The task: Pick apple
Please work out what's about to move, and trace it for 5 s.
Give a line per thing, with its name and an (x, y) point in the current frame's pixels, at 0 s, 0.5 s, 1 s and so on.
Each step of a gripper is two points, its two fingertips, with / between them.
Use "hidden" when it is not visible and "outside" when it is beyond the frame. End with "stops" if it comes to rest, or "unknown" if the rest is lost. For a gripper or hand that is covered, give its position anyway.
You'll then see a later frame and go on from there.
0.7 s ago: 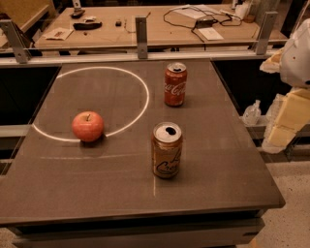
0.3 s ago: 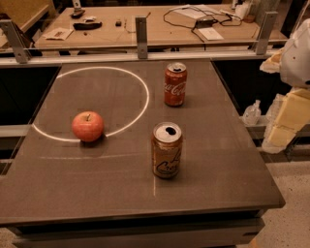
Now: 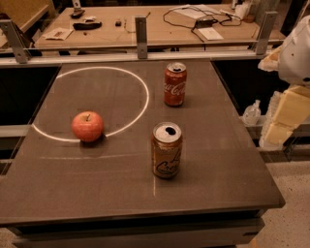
robot gripper: (269, 146)/(270, 108) (248, 140)/(252, 104) (226, 135)/(233, 101) (201, 129)/(210, 96) (173, 122)/(185, 91) (168, 120)/(179, 89) (148, 127)/(160, 94) (120, 138)/(133, 103) (92, 148)/(107, 112) (79, 151)/(93, 115) (72, 156)/(86, 120)

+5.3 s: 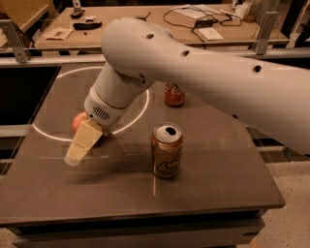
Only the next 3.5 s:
red apple: (88, 126) (87, 128) (85, 129) (85, 125) (87, 111) (90, 97) (93, 82) (96, 72)
robot gripper: (71, 161)/(85, 124) (70, 161)/(83, 123) (72, 154)/(82, 124) (74, 142)/(82, 120) (75, 126)/(82, 105) (75, 111)/(83, 91) (78, 95)/(85, 77) (80, 85)/(87, 68)

